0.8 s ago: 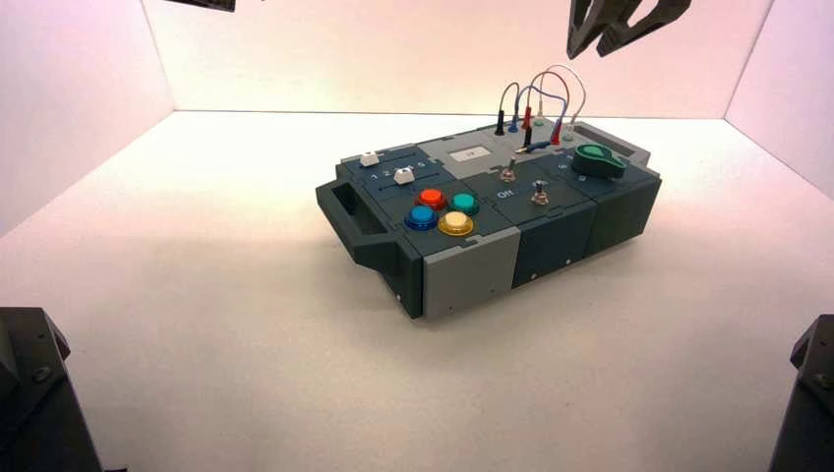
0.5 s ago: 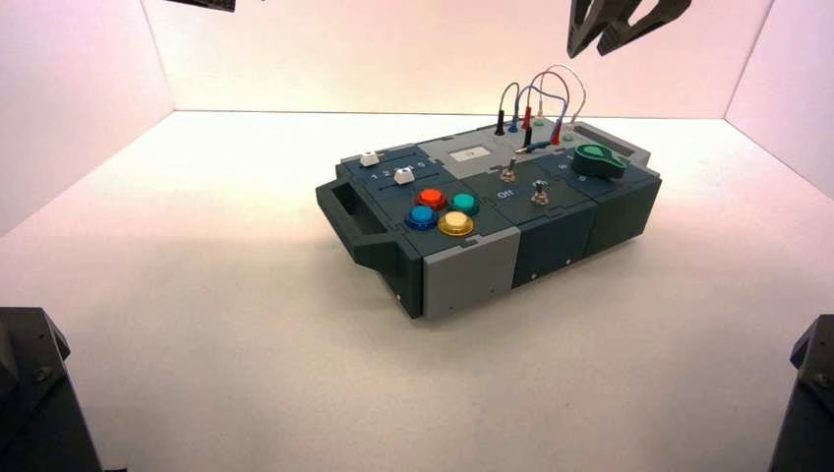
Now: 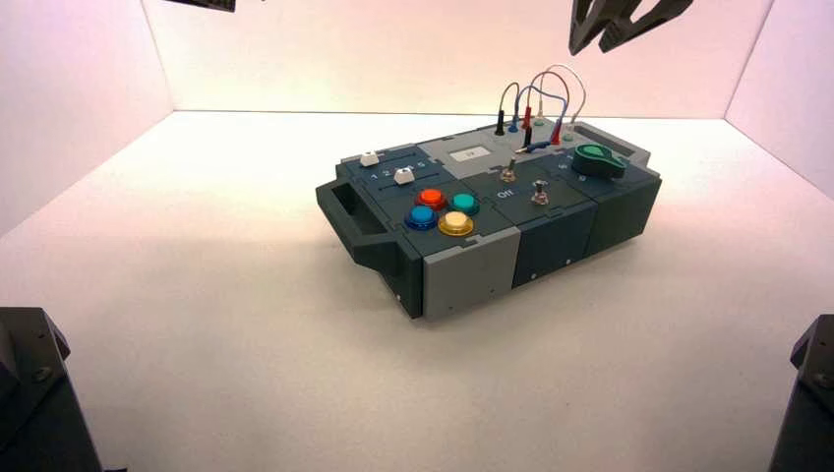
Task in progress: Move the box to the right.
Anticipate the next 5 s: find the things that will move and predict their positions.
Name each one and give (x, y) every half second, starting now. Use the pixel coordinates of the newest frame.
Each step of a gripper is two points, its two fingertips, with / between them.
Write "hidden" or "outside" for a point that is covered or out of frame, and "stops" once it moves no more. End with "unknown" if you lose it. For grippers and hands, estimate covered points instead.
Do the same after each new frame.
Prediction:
dark control box with buttons and wires: (487, 209) (487, 209) (487, 209) (487, 209) (487, 209) (487, 209) (487, 209) (487, 209) (496, 206) (505, 203) (513, 200)
robot's left gripper: (187, 9)/outside (229, 38)/(303, 20) (251, 51)/(286, 46) (284, 74)/(287, 74) (319, 119)/(319, 119) (332, 170)/(332, 170) (341, 185)/(341, 185) (350, 198)/(350, 198) (365, 199)/(366, 199) (373, 175)/(374, 175) (375, 163)/(376, 163)
robot's right gripper: (558, 41)/(636, 39) (580, 46)/(659, 46) (571, 77)/(628, 77) (612, 86)/(630, 87) (619, 115)/(620, 115) (618, 131)/(620, 131) (616, 140)/(617, 140) (618, 150)/(618, 150) (637, 161)/(637, 161) (652, 179)/(652, 179) (654, 185)/(654, 185)

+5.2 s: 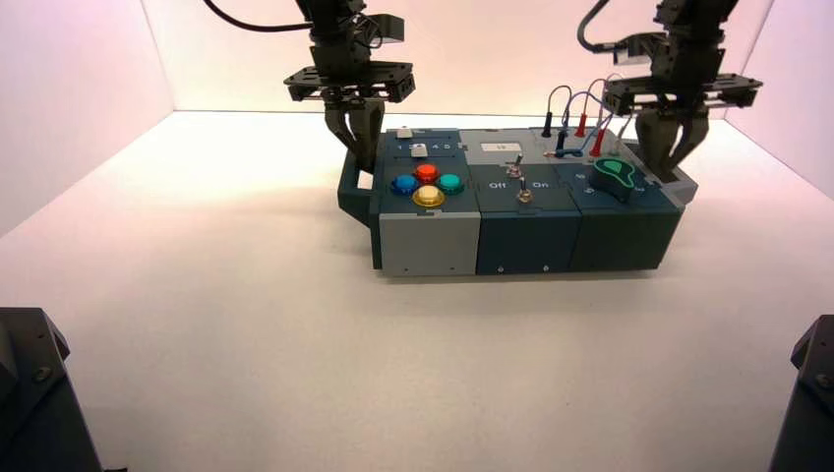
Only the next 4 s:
dark control box with buttons and wires: (516, 198) (516, 198) (521, 200) (578, 196) (613, 195) (634, 195) stops
robot's left gripper: (375, 162)/(376, 163) (373, 165)/(374, 165) (386, 165)/(387, 165) (430, 158)/(431, 158) (482, 148)/(483, 149) (487, 145)/(488, 145) (591, 140)/(591, 140) (524, 113)/(525, 113) unknown
robot's right gripper: (647, 175)/(647, 175) (637, 169)/(637, 169) (648, 168)/(648, 168) (692, 169)/(692, 169) (749, 171)/(749, 171) (756, 167)/(756, 167) (745, 152)/(745, 152) (751, 129)/(752, 129) unknown

